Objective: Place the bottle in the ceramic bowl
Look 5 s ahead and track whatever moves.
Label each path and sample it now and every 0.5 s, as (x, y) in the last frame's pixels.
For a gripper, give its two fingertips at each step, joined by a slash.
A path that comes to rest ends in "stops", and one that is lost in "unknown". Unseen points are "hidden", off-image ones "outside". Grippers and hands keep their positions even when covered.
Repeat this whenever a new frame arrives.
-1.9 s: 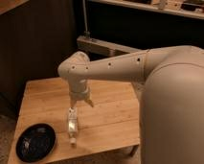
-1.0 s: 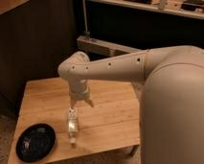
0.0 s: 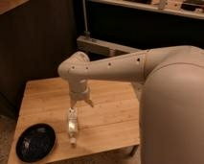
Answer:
clear bottle with white cap: (73, 125) (73, 125) (73, 125) (73, 125) (73, 125) (73, 125) (73, 125) (73, 125) (73, 125) (71, 124) (63, 120)
robot's right gripper: (72, 108)/(91, 106) (71, 107)/(90, 105) (67, 105)/(85, 103) (65, 106)/(84, 104) (66, 110)/(84, 108) (63, 114)/(81, 112) (62, 117)/(80, 115) (62, 120)/(79, 117) (67, 121)/(74, 120) (70, 119)/(71, 119) (63, 113)/(65, 113)

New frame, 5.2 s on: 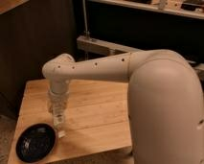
clear bottle with white cap: (59, 118) (46, 119) (39, 127) (37, 130) (36, 132) (36, 132) (35, 134) (33, 138) stops
robot's right gripper: (58, 110)/(59, 110) (42, 109)/(43, 109) (30, 120)/(32, 119) (29, 122)/(30, 121) (25, 125)/(29, 122) (17, 132)/(34, 118) (15, 133)/(36, 117) stops

